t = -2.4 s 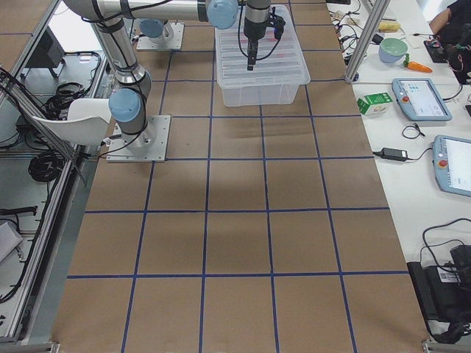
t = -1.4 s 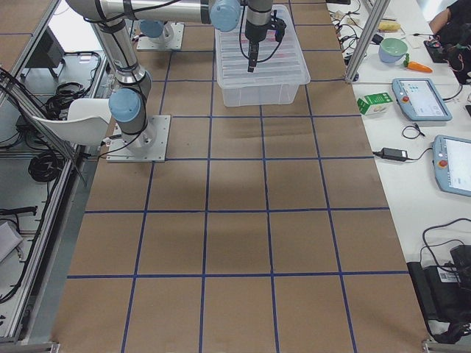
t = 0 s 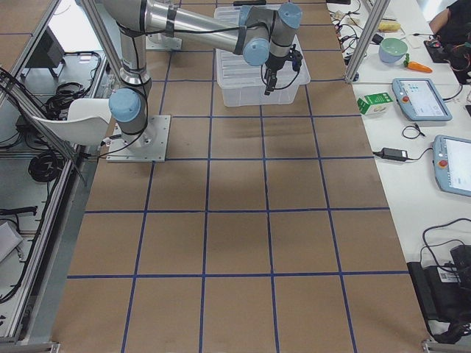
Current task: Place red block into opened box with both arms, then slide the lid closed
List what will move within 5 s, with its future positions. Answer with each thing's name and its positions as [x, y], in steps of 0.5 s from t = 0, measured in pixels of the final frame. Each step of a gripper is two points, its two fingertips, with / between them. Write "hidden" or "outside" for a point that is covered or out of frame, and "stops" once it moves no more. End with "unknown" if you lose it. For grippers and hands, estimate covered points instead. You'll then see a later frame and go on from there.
clear plastic box lid: [258, 45] [258, 45] [258, 45] [259, 47] [260, 50] [260, 53] [261, 54] [261, 57] [261, 62] [261, 64] [261, 66]
robot's left gripper: outside outside [258, 1]/[258, 6] [258, 8]/[258, 13] [258, 13]/[259, 17] [259, 13]/[260, 18] [259, 14]/[260, 19] [258, 15]/[260, 20] [257, 16]/[258, 20] [257, 13]/[257, 15] [257, 1]/[258, 4]
robot's right gripper: [266, 79]/[266, 94] [268, 82]/[268, 97] [270, 84]/[270, 99] [270, 86]/[271, 100] [272, 90]/[273, 105] [272, 93]/[273, 108] [272, 95]/[274, 110] [272, 98]/[274, 113] [272, 104]/[275, 119] [272, 107]/[275, 122] [272, 111]/[275, 126]

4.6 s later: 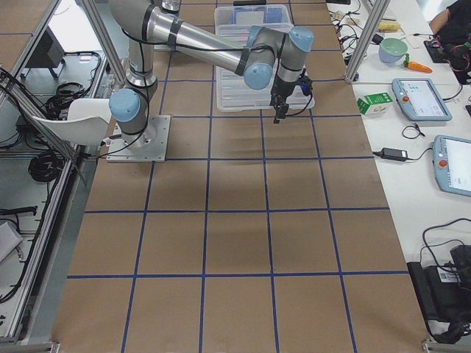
robot's left gripper: [257, 11]/[258, 13] outside outside outside outside [256, 8]/[256, 10] [251, 26]/[251, 29] [249, 32]/[249, 35] [250, 36]/[250, 39] stops
robot's right gripper: [272, 108]/[275, 123] [272, 112]/[275, 126] [272, 113]/[277, 128] [273, 112]/[277, 128] [272, 102]/[276, 117] [260, 81]/[261, 96] [251, 68]/[249, 82] [249, 62]/[247, 76] stops

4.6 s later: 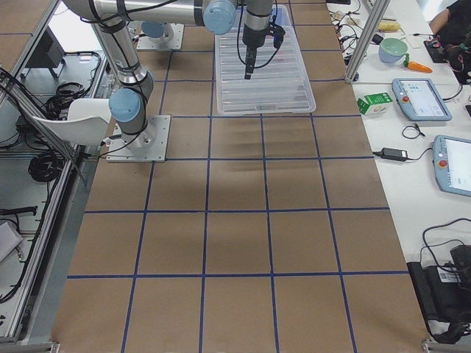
clear plastic box lid: [262, 69] [262, 69] [262, 69] [262, 69] [262, 69] [262, 69] [262, 69] [262, 69] [262, 67] [262, 63] [261, 57]
robot's left gripper: [249, 37]/[249, 41] [252, 32]/[252, 38] [259, 12]/[259, 19] outside outside outside stops
robot's right gripper: [249, 64]/[247, 79] [249, 64]/[247, 79] [249, 65]/[247, 80] [254, 75]/[253, 90] [264, 100]/[265, 117] [269, 113]/[271, 131] [269, 117]/[271, 135] [266, 117]/[268, 135] [265, 115]/[267, 133] [267, 109]/[268, 126] [267, 104]/[267, 120]

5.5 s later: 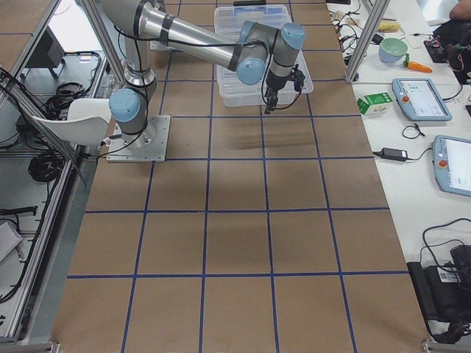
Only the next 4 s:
robot's right gripper: [267, 97]/[267, 113] [267, 91]/[266, 106] [267, 88]/[265, 103] [267, 87]/[266, 102] [266, 75]/[264, 90] [249, 53]/[246, 68] [243, 47]/[240, 61] stops

